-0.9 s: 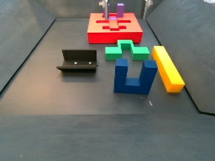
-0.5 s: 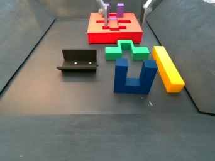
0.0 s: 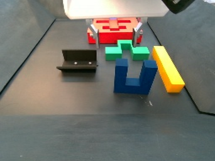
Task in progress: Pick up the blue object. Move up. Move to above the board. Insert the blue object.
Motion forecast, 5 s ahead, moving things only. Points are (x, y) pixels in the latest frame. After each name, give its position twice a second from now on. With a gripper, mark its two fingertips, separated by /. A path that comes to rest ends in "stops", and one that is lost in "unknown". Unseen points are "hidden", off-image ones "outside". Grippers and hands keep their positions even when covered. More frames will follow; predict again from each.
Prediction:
blue U-shaped block: (135, 77) (135, 77) (135, 77) (135, 77) (135, 77) (135, 77) (131, 76) (132, 74) (132, 74) (134, 67) (138, 50)
gripper: (98, 46)/(131, 45) (101, 58)/(134, 57) (100, 62)/(132, 61) (100, 68)/(131, 68) (100, 69)/(131, 71) (100, 70)/(131, 72) (109, 71)/(123, 72) (109, 70)/(123, 70) (109, 69)/(123, 70) (110, 71)/(124, 72) (109, 50)/(125, 51)

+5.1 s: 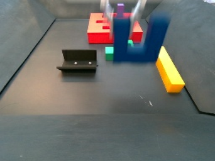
blue U-shaped block: (140, 40) (143, 5) (138, 0) hidden hidden hidden (112, 0) (111, 8) (112, 11) (114, 14) (115, 16)
gripper: (110, 38)/(127, 38) outside outside outside outside outside outside (96, 2)/(105, 3) (97, 8)/(106, 8) (101, 9)/(110, 9) (100, 11)/(109, 11)

